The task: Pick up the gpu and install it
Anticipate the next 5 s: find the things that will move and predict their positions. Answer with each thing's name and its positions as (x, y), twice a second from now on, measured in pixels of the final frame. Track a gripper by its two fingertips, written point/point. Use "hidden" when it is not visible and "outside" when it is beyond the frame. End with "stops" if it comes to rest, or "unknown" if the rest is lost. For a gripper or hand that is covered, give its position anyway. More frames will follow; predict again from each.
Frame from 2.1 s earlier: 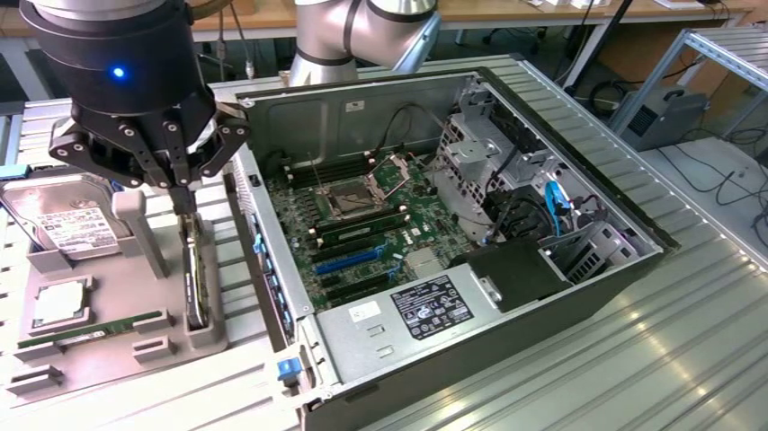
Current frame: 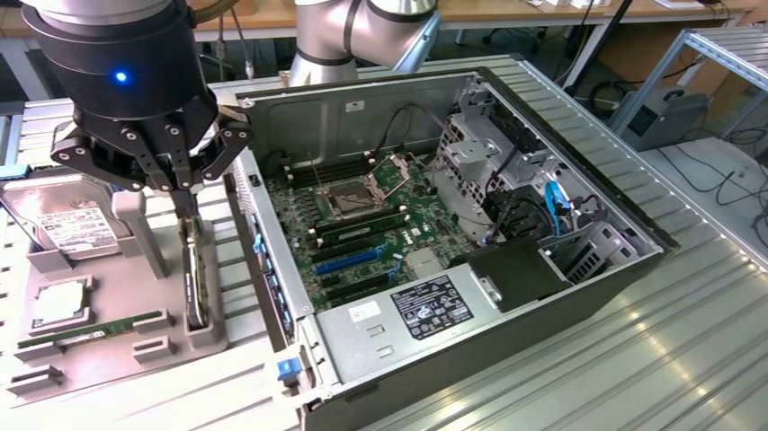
gripper: (190, 211)/(190, 212) (193, 211)/(187, 212) (208, 208)/(172, 214) (210, 207)/(169, 215) (210, 208)/(170, 215) (210, 209)/(170, 216) (210, 211)/(170, 218) (211, 211)/(171, 218) (211, 212)/(171, 219) (211, 215)/(172, 222) (213, 221)/(174, 228)

